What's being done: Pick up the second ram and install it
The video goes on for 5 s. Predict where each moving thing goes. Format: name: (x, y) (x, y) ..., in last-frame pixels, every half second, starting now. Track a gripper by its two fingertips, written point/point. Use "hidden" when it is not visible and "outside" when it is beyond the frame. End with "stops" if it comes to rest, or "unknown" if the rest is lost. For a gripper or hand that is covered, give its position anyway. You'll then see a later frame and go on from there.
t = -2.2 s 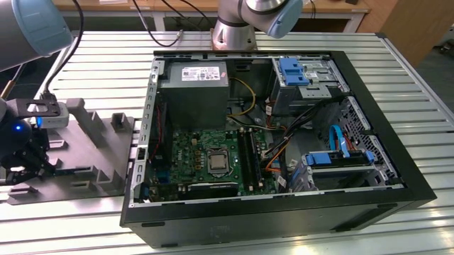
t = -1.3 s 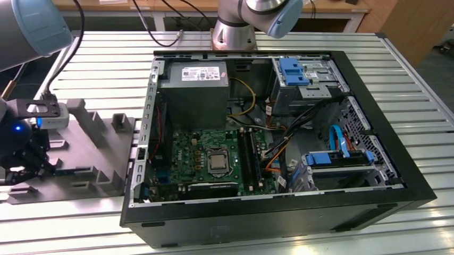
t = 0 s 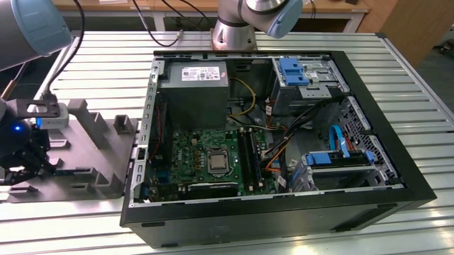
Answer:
blue RAM stick: (57, 172) (57, 172) (57, 172) (56, 172) (56, 172) (55, 171) (54, 170) (53, 170) (52, 169) (50, 167) (47, 165)
gripper: (56, 176)/(56, 177) (56, 176)/(55, 177) (56, 176)/(55, 177) (55, 175)/(54, 176) (55, 175)/(54, 176) (54, 175)/(54, 176) (54, 175)/(54, 176) (53, 174)/(53, 175) (51, 173)/(51, 174) (49, 171)/(49, 172) (46, 169)/(46, 170)

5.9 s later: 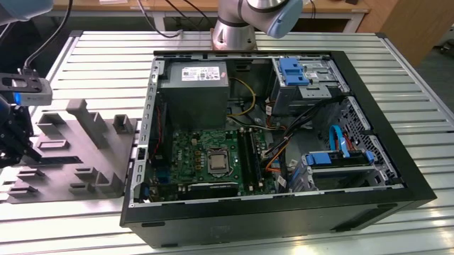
blue RAM stick: (43, 161) (40, 158) (36, 155) (32, 151) (28, 147) (24, 143) (20, 137) (16, 132) (13, 127) (11, 122) (8, 117)
gripper: (42, 165)/(41, 166) (38, 163)/(38, 164) (34, 160)/(34, 161) (30, 156)/(30, 157) (25, 152)/(25, 153) (19, 148)/(19, 149) (13, 143)/(13, 144) (7, 139)/(7, 140) (2, 134)/(1, 135) outside outside

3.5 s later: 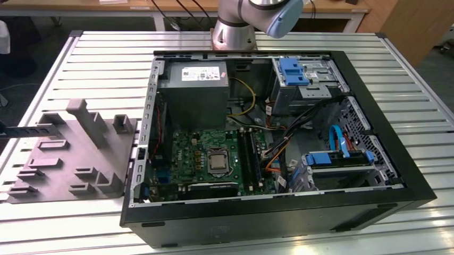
blue RAM stick: (16, 132) (13, 127) (11, 122) (8, 117) (6, 112) (6, 112) (6, 111) (13, 111) (20, 111) (27, 111) (38, 110)
gripper: (7, 139)/(7, 140) (2, 134)/(1, 135) outside outside outside outside outside outside (5, 118)/(5, 119) (20, 117)/(20, 118) (34, 117)/(33, 118)

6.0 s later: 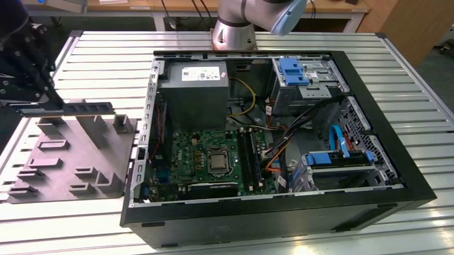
blue RAM stick: (65, 109) (79, 109) (93, 108) (108, 108) (122, 108) (136, 107) (150, 107) (163, 107) (177, 106) (191, 106) (203, 106)
gripper: (60, 116)/(60, 117) (75, 115)/(74, 116) (88, 115)/(88, 115) (104, 114)/(104, 115) (118, 113)/(118, 114) (131, 113)/(131, 114) (145, 112)/(145, 113) (158, 112)/(157, 113) (170, 111)/(170, 112) (185, 111)/(185, 112) (200, 110)/(200, 111)

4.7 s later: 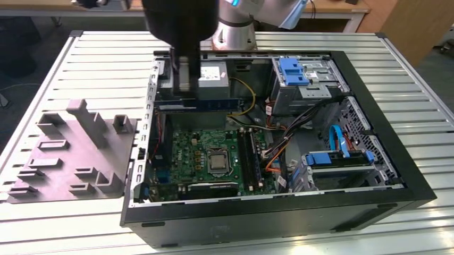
blue RAM stick: (196, 106) (208, 106) (217, 106) (217, 107) (217, 111) (217, 114) (217, 118) (217, 121) (216, 123) stops
gripper: (191, 111)/(191, 112) (205, 110)/(205, 111) (213, 110)/(213, 111) (213, 111)/(213, 112) (213, 114)/(213, 115) (213, 118)/(213, 119) (213, 121)/(213, 122) (213, 125)/(213, 125) (213, 126)/(213, 127) stops

